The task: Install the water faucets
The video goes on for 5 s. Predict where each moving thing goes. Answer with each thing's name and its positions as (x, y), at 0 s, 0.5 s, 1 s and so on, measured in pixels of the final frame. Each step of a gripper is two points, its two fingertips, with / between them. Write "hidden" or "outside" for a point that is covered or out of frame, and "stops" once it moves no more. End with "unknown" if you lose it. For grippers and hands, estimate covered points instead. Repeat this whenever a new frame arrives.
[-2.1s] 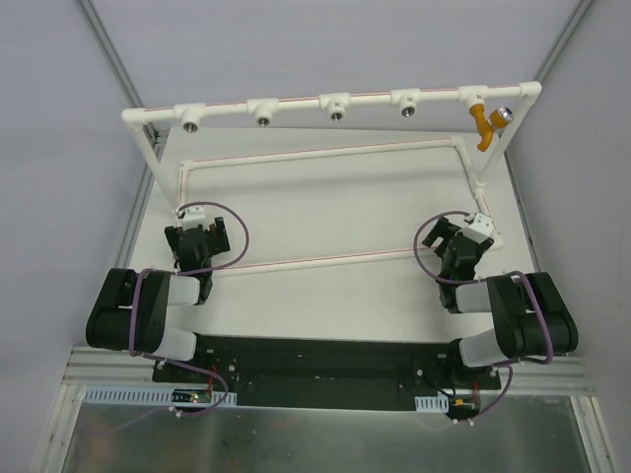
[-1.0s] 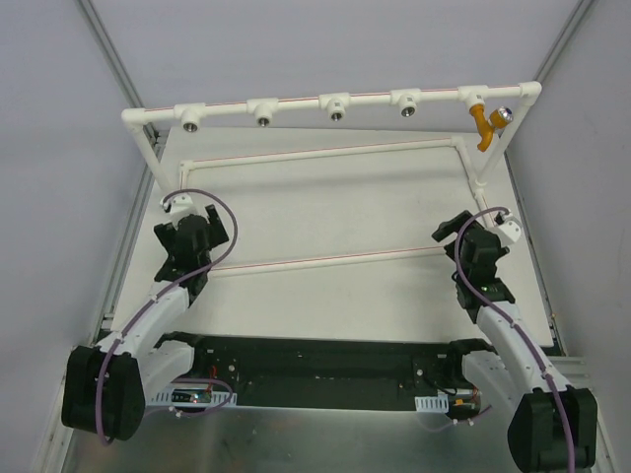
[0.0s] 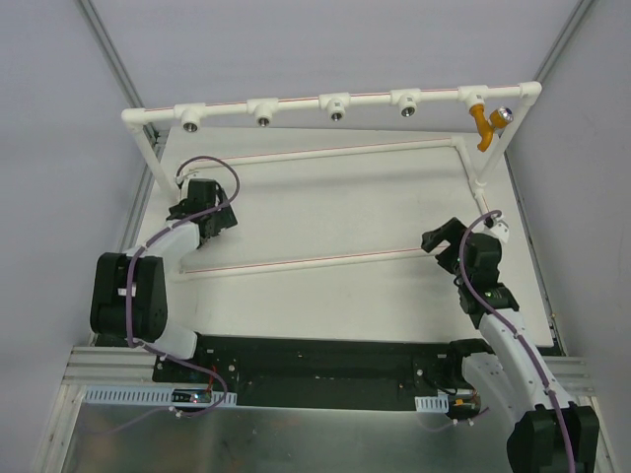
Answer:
brown faucet: hidden (205, 232) (224, 230) (243, 229) (273, 226) (309, 220) stops
robot's left gripper: (192, 225)/(221, 216) (192, 227)/(220, 218) (196, 227)/(221, 221) (217, 222)/(239, 219) (272, 223)/(293, 223) (301, 217)/(329, 213) (290, 207)/(320, 202) (228, 229)/(258, 218) (219, 248)/(248, 236) stops
robot's right gripper: (426, 234)/(450, 252) (425, 232)/(449, 250) (425, 232)/(449, 250) (425, 233)/(449, 251) (424, 234)/(448, 251) (423, 237)/(446, 254) (400, 248)/(427, 260) (341, 230)/(372, 230) (301, 223)/(332, 218) (301, 227)/(330, 219) (299, 226)/(327, 215)

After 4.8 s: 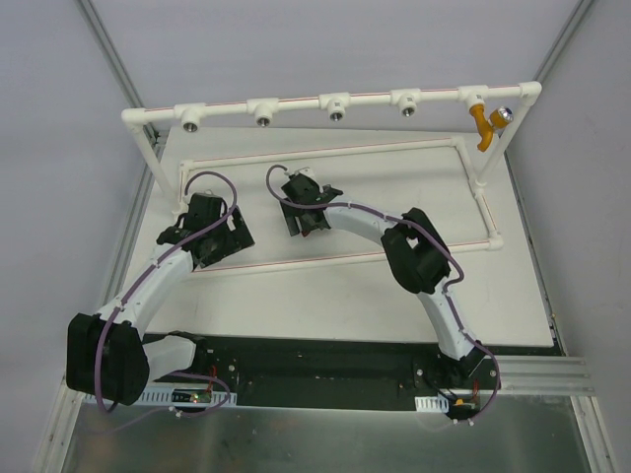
brown faucet: (310, 220) (310, 221) (316, 230) (310, 248) (304, 261) (307, 260) (308, 259) (317, 264) (312, 259) (309, 255) (310, 253)
robot's left gripper: (219, 249)/(248, 238) (217, 249)/(246, 237) (220, 246)/(248, 234) (237, 239)/(258, 221) (279, 234)/(293, 221) (299, 226)/(306, 218) (307, 228)/(311, 224) (311, 232)/(312, 231) (302, 231)/(305, 228) (297, 227)/(300, 223) (301, 232)/(303, 227)
robot's right gripper: (300, 227)/(328, 217) (302, 225)/(324, 216) (310, 234)/(332, 227) (302, 247)/(324, 242) (298, 266)/(314, 267) (302, 267)/(315, 270) (300, 262)/(311, 266) (307, 267)/(319, 268) (337, 265)/(355, 262) (345, 261)/(363, 242) (318, 274)/(334, 245)

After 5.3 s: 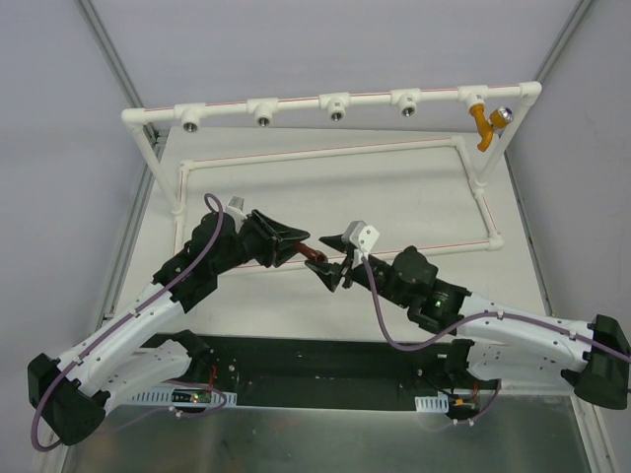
brown faucet: (312, 253) (313, 250) (314, 249) (315, 252) (319, 259) (326, 266) (324, 264) (323, 265) (326, 264) (330, 261) (330, 260)
robot's left gripper: (304, 234)/(305, 229) (304, 234)/(305, 229) (311, 234)/(312, 229) (312, 236)/(315, 222) (310, 237)/(313, 226) (311, 237)/(314, 228) (313, 234)/(314, 231) (313, 233)/(315, 226) (315, 235)/(318, 226) (320, 239)/(321, 235) (321, 239)/(322, 234)
robot's right gripper: (306, 260)/(320, 239) (303, 253)/(310, 242) (301, 252)/(309, 241) (303, 249)/(312, 240) (311, 262)/(320, 258) (316, 264)/(324, 260) (314, 258)/(323, 255) (313, 259)/(322, 256) (317, 257)/(326, 254) (320, 255)/(328, 252) (313, 255)/(329, 250)

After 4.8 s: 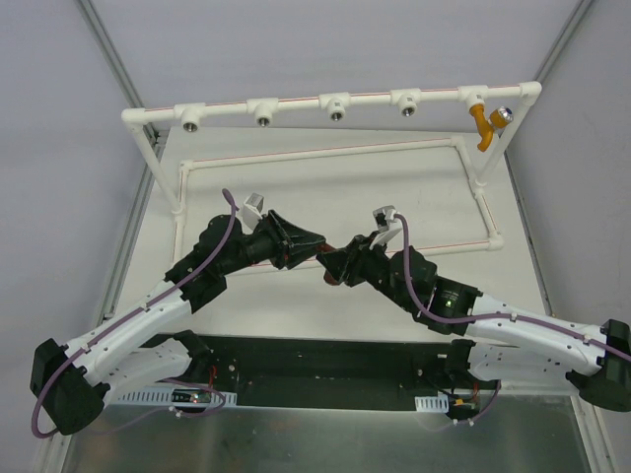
brown faucet: (330, 260) (330, 260) (330, 260) (329, 262) (334, 259) (335, 263) (335, 261) (337, 259) (332, 266) (326, 273) (329, 276)
robot's left gripper: (321, 238)/(322, 234) (321, 238)/(322, 234) (321, 238)/(322, 234) (317, 244)/(318, 240) (318, 254)/(322, 239) (321, 251)/(325, 235) (319, 245)/(322, 229) (319, 247)/(322, 232) (323, 242)/(327, 227) (321, 246)/(326, 231) (316, 249)/(322, 235)
robot's right gripper: (319, 255)/(328, 252) (314, 252)/(325, 249) (317, 250)/(325, 248) (315, 254)/(324, 252) (323, 250)/(331, 247) (322, 257)/(330, 255) (325, 252)/(334, 249) (326, 250)/(335, 247) (313, 257)/(322, 254) (314, 266)/(322, 263) (313, 270)/(322, 267)

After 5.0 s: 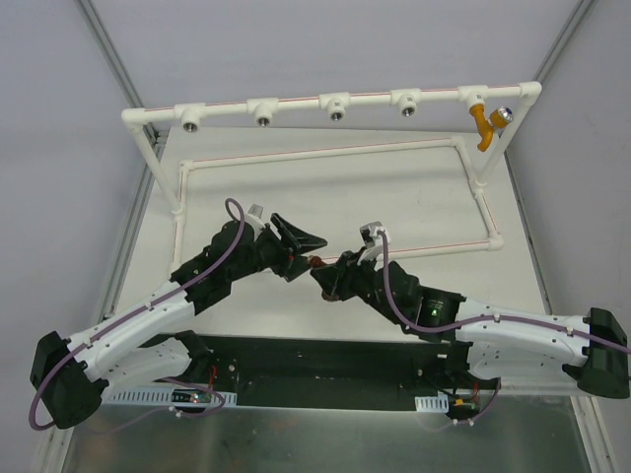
brown faucet: (325, 277) (378, 260) (397, 263) (405, 266) (408, 270) (409, 272) (408, 273) (411, 272) (414, 267) (409, 247) (420, 209)
white pipe frame with orange faucet: (333, 173) (333, 173) (333, 173) (333, 173) (333, 173) (333, 174) (331, 182) (325, 197) (320, 211) stops
robot's left gripper: (316, 249)/(322, 235) (307, 222)/(319, 215) (303, 146)/(326, 162) (286, 77)/(306, 103) (286, 71)/(302, 95) (299, 85)/(312, 108) (308, 95)/(314, 109) (305, 124)/(311, 136) (296, 144)/(302, 156) stops
robot's right gripper: (313, 270)/(322, 267) (367, 254)/(376, 251) (390, 256)/(400, 254) (394, 261)/(404, 258) (399, 265)/(409, 262) (397, 268)/(407, 265) (397, 268)/(406, 266) (401, 267)/(411, 264) (405, 264)/(416, 261) (397, 245)/(409, 240) (408, 207)/(422, 201)

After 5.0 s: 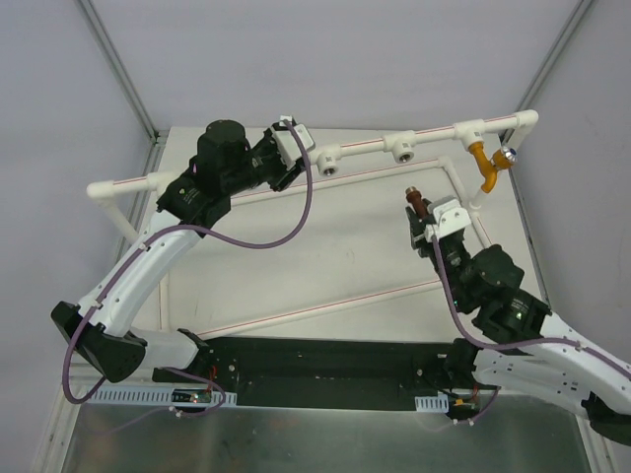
brown faucet: (420, 209) (425, 192) (420, 184) (416, 180) (415, 178) (414, 176) (413, 173) (412, 171) (410, 169) (409, 167) (408, 164)
robot's right gripper: (409, 206)/(422, 200) (418, 185)/(432, 180) (407, 179)/(420, 173) (406, 175)/(418, 169) (405, 173)/(418, 167) (404, 171)/(417, 165) (405, 170)/(417, 162) (406, 167)/(416, 158) (404, 164)/(413, 155) (401, 162)/(411, 153) (396, 160)/(409, 154)

